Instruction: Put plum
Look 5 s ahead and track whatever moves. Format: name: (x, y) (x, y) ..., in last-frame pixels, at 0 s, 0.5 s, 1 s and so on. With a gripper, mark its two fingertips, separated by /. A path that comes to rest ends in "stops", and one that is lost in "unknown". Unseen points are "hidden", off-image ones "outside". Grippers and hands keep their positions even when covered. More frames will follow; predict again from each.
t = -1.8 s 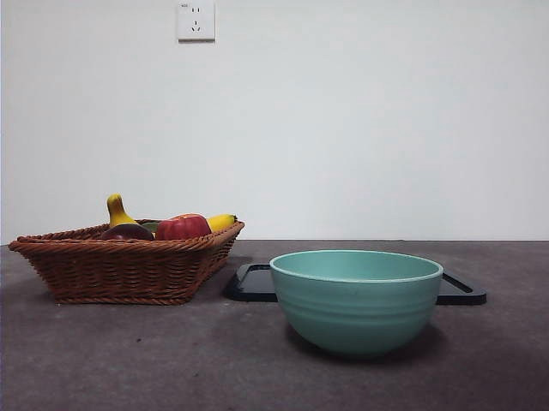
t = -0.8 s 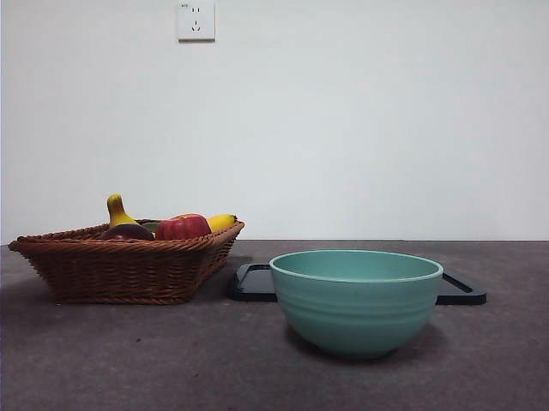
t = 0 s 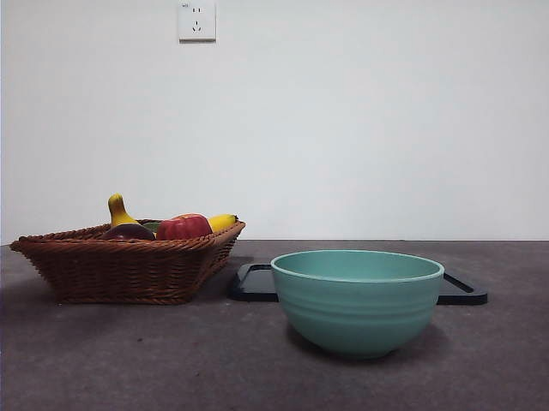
dark red plum: (128, 250) (128, 250) (128, 248) (135, 205) (209, 166) (321, 199) (344, 277) (349, 289) stops
left gripper: outside (53, 129)/(110, 107) (103, 214)/(156, 209) (114, 195)/(164, 199) (186, 172)/(241, 179) (295, 207)/(359, 216) (322, 281)/(386, 296) (331, 231)/(397, 234) (258, 117)/(316, 95) (115, 68)/(162, 10) (108, 93)/(149, 14)

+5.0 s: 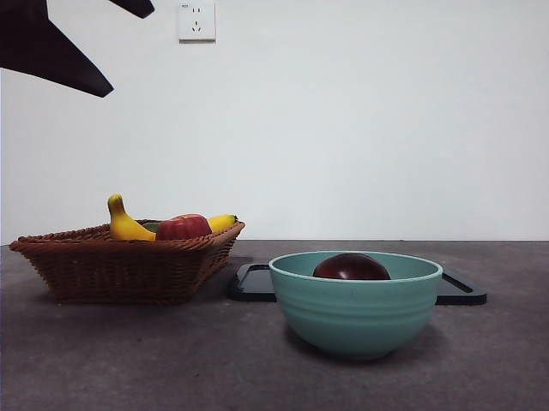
dark red plum: (351, 289) (351, 289) (353, 287) (343, 223) (343, 225) (345, 248) stops
teal bowl: (356, 303) (356, 303) (361, 302) (346, 235) (343, 233) (343, 257) stops
left gripper: (108, 93)/(149, 14) (110, 93)/(150, 13) (110, 92)/(151, 13) (110, 92)/(152, 12) (111, 92)/(152, 12) (111, 92)/(152, 12) (111, 92)/(152, 12) (111, 92)/(152, 12) (111, 92)/(152, 12) (124, 90)/(167, 17) (201, 114)/(246, 64)
right gripper: outside (403, 231)/(454, 248) (404, 278)/(415, 283) (387, 219)/(395, 223) (381, 221)/(387, 224) (379, 243)/(394, 248) (393, 160)/(416, 168) (453, 48)/(477, 65) (511, 39)/(534, 63) (527, 61)/(547, 85) (527, 61)/(547, 85)

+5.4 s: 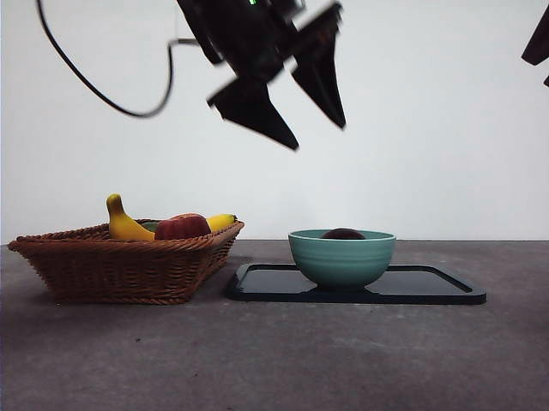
dark red plum: (344, 250) (344, 250) (344, 250) (344, 250) (342, 250) (312, 81) (160, 42) (122, 187) (133, 241) (136, 249) (137, 248)
left gripper: (296, 148)/(343, 127) (318, 217)/(361, 210) (325, 235)/(367, 234) (328, 240)/(369, 238) (328, 251)/(364, 253) (291, 81)/(338, 87) (137, 41)/(188, 54) (105, 183)/(150, 194) (116, 240)/(161, 250) (95, 145)/(137, 141) (49, 21)/(85, 0)

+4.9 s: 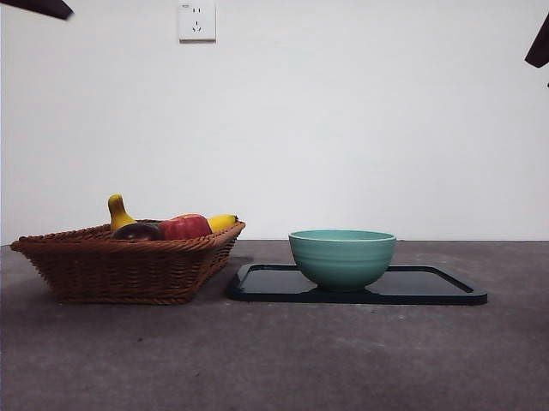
teal bowl: (342, 259) (342, 259) (342, 259) (342, 259) (344, 241) (349, 185) (379, 131) (369, 239) (348, 302) (347, 308) (347, 308)
left gripper: (70, 15)/(107, 0) (22, 28)/(56, 0) stops
right gripper: (530, 63)/(547, 87) (510, 64)/(532, 86) (447, 91)/(476, 109) (390, 180)/(420, 191) (378, 219)/(402, 227) (386, 173)/(397, 178) (425, 115)/(435, 121) (412, 216)/(423, 221) (392, 281)/(403, 285) (379, 250)/(425, 256) (435, 11)/(470, 45)

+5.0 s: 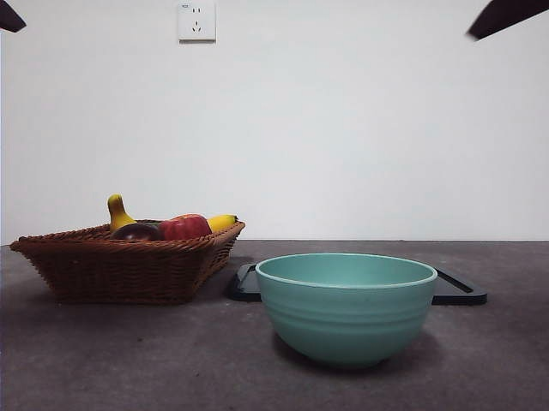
right gripper: (437, 0)/(472, 36) (510, 0)/(534, 10) (510, 0)/(534, 5) outside outside outside outside outside outside outside outside

